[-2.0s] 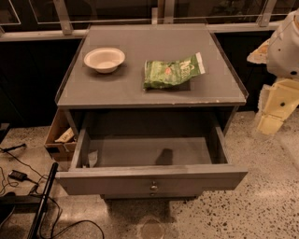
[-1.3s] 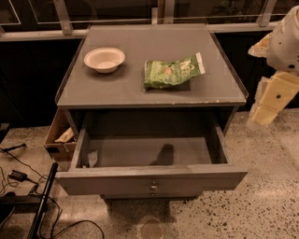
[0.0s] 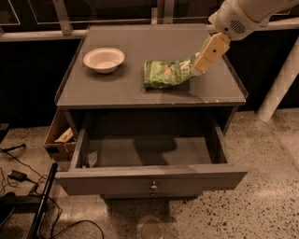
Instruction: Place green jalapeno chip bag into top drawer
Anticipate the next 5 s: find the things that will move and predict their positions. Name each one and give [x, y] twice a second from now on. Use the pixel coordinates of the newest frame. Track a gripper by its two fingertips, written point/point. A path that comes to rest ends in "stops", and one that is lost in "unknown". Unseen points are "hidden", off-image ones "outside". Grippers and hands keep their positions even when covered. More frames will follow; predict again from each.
green jalapeno chip bag: [173, 73] [173, 73] [173, 73] [173, 73] [173, 73] [172, 73] [169, 74] [169, 72] [173, 68] [189, 74] [195, 76]
robot gripper with yellow fingers: [195, 73]/[209, 19] [180, 76]/[195, 27] [169, 80]/[185, 35] [161, 85]/[175, 42] [154, 91]/[166, 51] [154, 91]/[164, 59] [153, 86]/[158, 70] [154, 83]/[158, 71] [157, 77]/[161, 66] [169, 84]/[173, 71] [173, 87]/[178, 73]

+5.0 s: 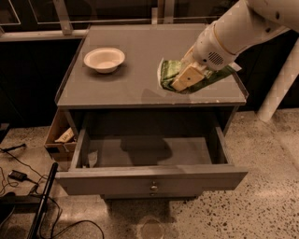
green jalapeno chip bag: [195, 76] [198, 94] [192, 119] [175, 141] [170, 149] [170, 150] [169, 151] [162, 147] [158, 146] [155, 145] [154, 146]
robot gripper with yellow fingers: [173, 87]/[178, 73] [176, 105]/[180, 90] [170, 129]/[174, 114] [155, 152]/[160, 136] [151, 160]/[156, 143] [152, 161]/[156, 145] [151, 162]/[155, 146] [146, 158]/[150, 143] [142, 156]/[146, 142] [139, 155]/[144, 140] [139, 156]/[145, 136]

